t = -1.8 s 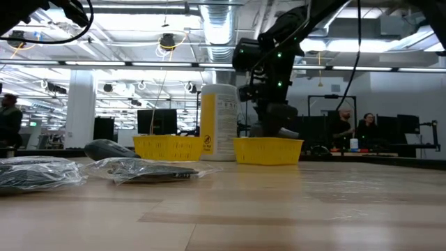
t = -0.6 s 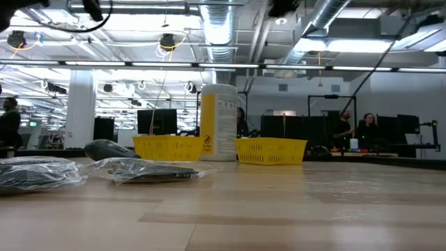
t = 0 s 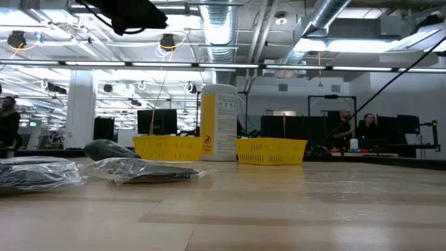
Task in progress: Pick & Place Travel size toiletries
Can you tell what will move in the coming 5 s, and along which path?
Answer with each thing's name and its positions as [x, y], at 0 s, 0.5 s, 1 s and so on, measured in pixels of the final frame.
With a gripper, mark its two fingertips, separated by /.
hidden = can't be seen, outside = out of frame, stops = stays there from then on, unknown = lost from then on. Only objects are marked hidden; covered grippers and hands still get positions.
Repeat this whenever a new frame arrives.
robot's left gripper: [166, 27]/[166, 23] [144, 96]/[137, 91] [139, 138]/[123, 138] [124, 155]/[102, 157] [112, 163]/[90, 165] [108, 163]/[96, 164] [136, 125]/[134, 122] [173, 5]/outside outside outside outside

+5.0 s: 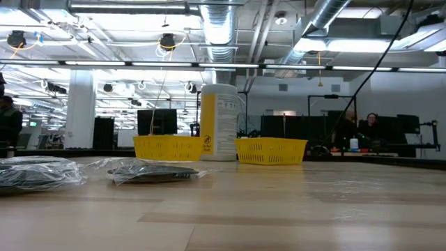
dark grey toiletry bottle: hidden hidden hidden hidden hidden hidden [241, 7] [237, 7] [230, 8] stops
robot's left gripper: outside outside outside outside outside outside outside [262, 31]/[264, 16] [236, 17]/[243, 12] [235, 14]/[243, 9] [239, 9]/[246, 5]

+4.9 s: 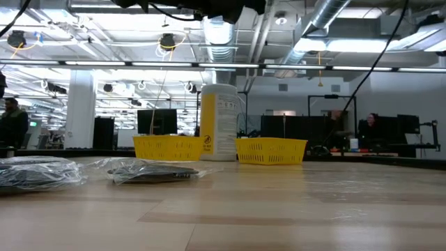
dark grey toiletry bottle: [228, 6] [227, 5] [226, 5] [225, 3] [223, 2] [222, 1] [220, 1] [227, 18] [252, 63] [276, 107] [284, 130]
robot's left gripper: [239, 9]/[246, 5] [238, 8]/[246, 4] [238, 8]/[245, 4] [237, 5]/[245, 1] [235, 1]/outside [235, 1]/outside [234, 1]/outside outside outside [138, 4]/[139, 2] [139, 13]/[139, 13]
robot's right gripper: outside outside outside outside outside outside outside outside [278, 64]/[279, 67] [277, 105]/[278, 105] [278, 128]/[277, 126]

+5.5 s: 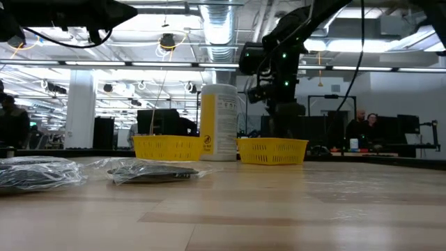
robot's left gripper: [139, 13]/[139, 13] [139, 13]/[139, 13] [139, 15]/[139, 14] [155, 59]/[155, 59] [154, 67]/[154, 67] [179, 98]/[179, 98] [197, 105]/[189, 90] [188, 156]/[177, 151] [181, 168]/[176, 167] [189, 133]/[189, 133] [112, 90]/[113, 80]
robot's right gripper: [277, 139]/[275, 136] [279, 147]/[275, 141] [265, 111]/[262, 108] outside outside outside outside [367, 1]/[367, 2] stops

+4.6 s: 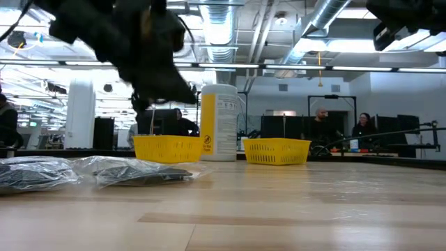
black brush in clear wrapper: [139, 173] [139, 173] [139, 173] [139, 173] [139, 173] [141, 172] [149, 169] [168, 160] [163, 159] [190, 83] [178, 74]
robot's left gripper: [193, 103]/[193, 103] [93, 90]/[92, 70] [110, 129]/[83, 109] [141, 54]/[92, 41] [167, 84]/[72, 76] [183, 164]/[108, 185] [171, 174]/[121, 196] [167, 173]/[155, 180] [167, 166]/[167, 166] [203, 75]/[203, 75] [192, 66]/[192, 66]
robot's right gripper: [366, 4]/[366, 4] [367, 4]/[366, 4] [366, 5]/[366, 5] [366, 5]/[366, 6] [366, 8]/[365, 8] [365, 10]/[365, 11] [365, 14]/[365, 15] [365, 14]/[365, 14] [365, 13]/[365, 13] [366, 12]/[365, 12] [366, 23]/[366, 23]

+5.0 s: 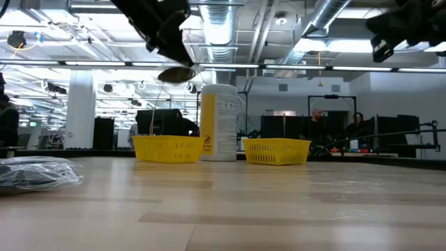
black brush in clear wrapper: [178, 74] [173, 91] [168, 109] [163, 126] [166, 132] [165, 137] stops
robot's left gripper: [192, 66]/[192, 66] [182, 91]/[182, 91] [172, 114]/[172, 114] [178, 123]/[178, 123] [182, 118]/[184, 118] [183, 53]/[189, 44] outside outside [111, 76]/[47, 52] [85, 159]/[2, 155] [74, 183]/[9, 185]
robot's right gripper: [366, 23]/[366, 23] [352, 64]/[352, 64] stops

